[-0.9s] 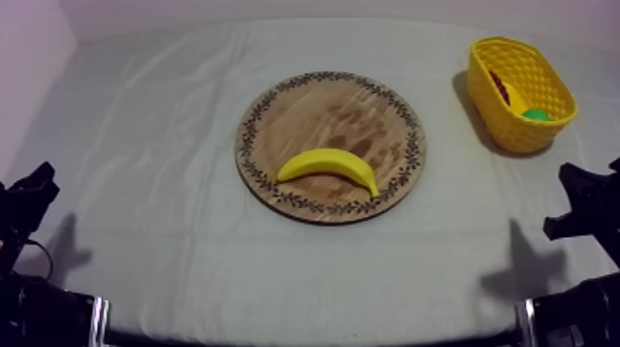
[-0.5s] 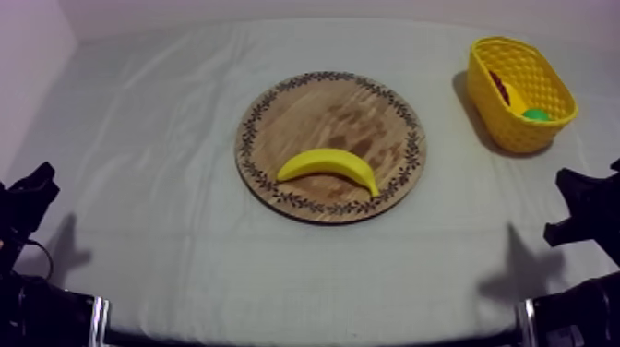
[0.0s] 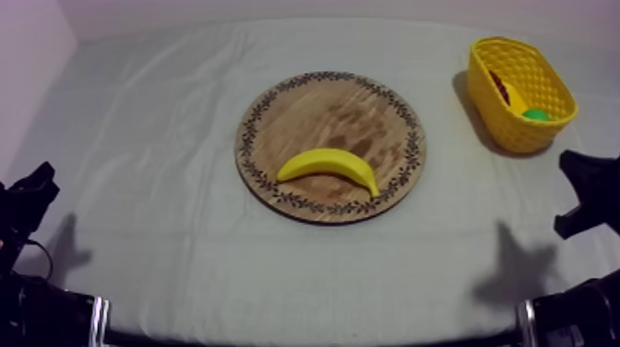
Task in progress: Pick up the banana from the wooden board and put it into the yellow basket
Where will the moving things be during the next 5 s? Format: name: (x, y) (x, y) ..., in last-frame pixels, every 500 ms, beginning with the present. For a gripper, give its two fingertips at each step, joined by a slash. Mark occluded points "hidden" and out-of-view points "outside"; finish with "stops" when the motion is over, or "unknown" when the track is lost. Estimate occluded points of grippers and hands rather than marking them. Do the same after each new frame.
yellow banana: (328, 166) (328, 166) (328, 166) (328, 166) (328, 166) (328, 166) (328, 166) (328, 166) (328, 166) (334, 160) (363, 121)
robot's right gripper: (572, 168)/(572, 168) (578, 93)/(579, 93) (506, 64)/(506, 64) (422, 97)/(422, 96) (388, 123)/(395, 98) (381, 147)/(401, 63) (366, 167)/(387, 92) (340, 177)/(363, 114) (330, 185)/(353, 130) (329, 176)/(345, 141) (333, 167)/(345, 142)

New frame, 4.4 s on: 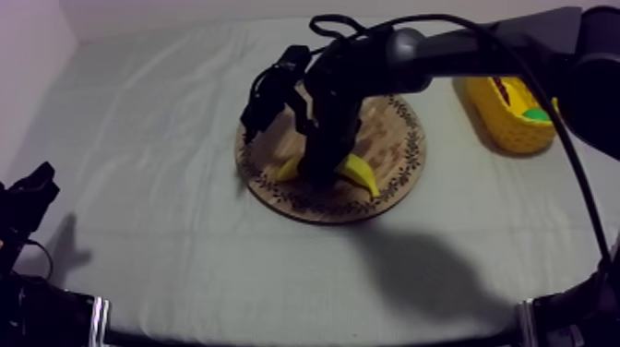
yellow banana: (328, 168) (357, 129) (387, 89) (424, 55) (494, 41) (510, 58) (513, 81) (519, 89) stops
robot's right gripper: (328, 179)/(346, 139) (331, 170)/(343, 146) (357, 127)/(370, 103) (427, 58)/(444, 39) (497, 45)/(515, 31) (516, 69)/(535, 58) (512, 77)/(540, 63) (527, 72)/(536, 68) (559, 105)/(560, 105) (585, 179)/(585, 179) (580, 189)/(580, 188)

